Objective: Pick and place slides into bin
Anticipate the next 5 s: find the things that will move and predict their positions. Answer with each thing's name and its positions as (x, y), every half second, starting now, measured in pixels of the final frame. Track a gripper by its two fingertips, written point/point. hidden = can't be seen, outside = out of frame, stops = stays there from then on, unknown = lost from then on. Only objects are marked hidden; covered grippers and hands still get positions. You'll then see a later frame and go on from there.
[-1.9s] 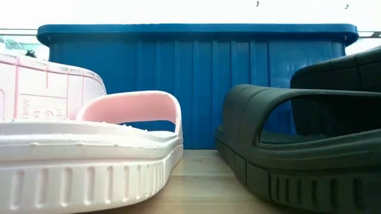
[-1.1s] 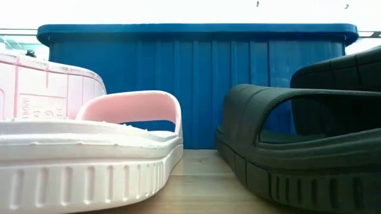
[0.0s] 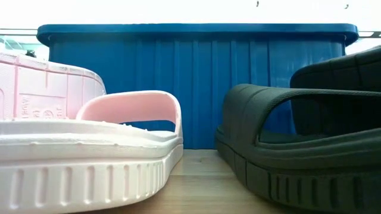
black slide sandal: hidden hidden (379, 10) hidden (299, 2) (294, 6) (296, 8) hidden hidden hidden hidden

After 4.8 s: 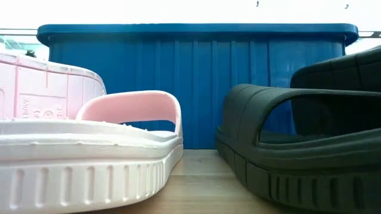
black slide sandal: hidden (261, 11) (269, 17) hidden hidden hidden hidden hidden hidden hidden hidden
right gripper: outside outside (271, 17)/(279, 17) (261, 41)/(269, 41) (251, 68)/(258, 68) (246, 86)/(253, 86) (251, 98)/(258, 98) (251, 100)/(264, 100) (248, 99)/(267, 99) (244, 96)/(264, 96) (242, 78)/(262, 78)

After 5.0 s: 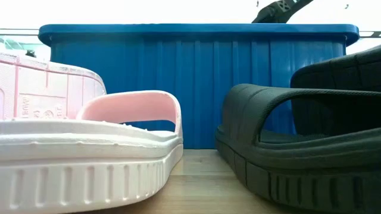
right gripper: (242, 78)/(262, 78) (245, 46)/(264, 46) outside outside outside outside outside outside outside outside outside

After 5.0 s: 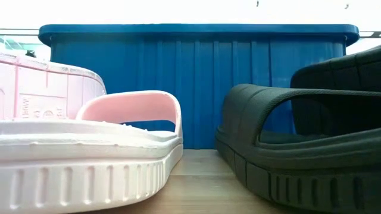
right gripper: outside outside (274, 13)/(281, 13) (262, 56)/(269, 56) (245, 82)/(252, 82) (244, 93)/(251, 93) (245, 89)/(257, 89) (245, 85)/(263, 85) (251, 73)/(268, 73) (257, 59)/(274, 59) (266, 32)/(276, 30)

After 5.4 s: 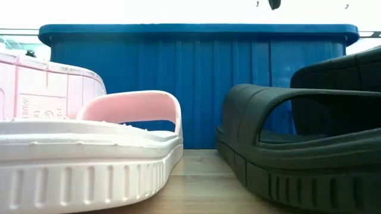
pink slide sandal: (90, 156) (90, 156) (90, 156) (90, 156) (90, 156) (90, 156) (90, 154) (90, 149) (102, 128) (148, 55) hidden
left gripper: outside outside outside outside outside (148, 55)/(147, 49) (146, 101)/(147, 90) (144, 127)/(146, 115) (145, 122)/(146, 115) outside outside

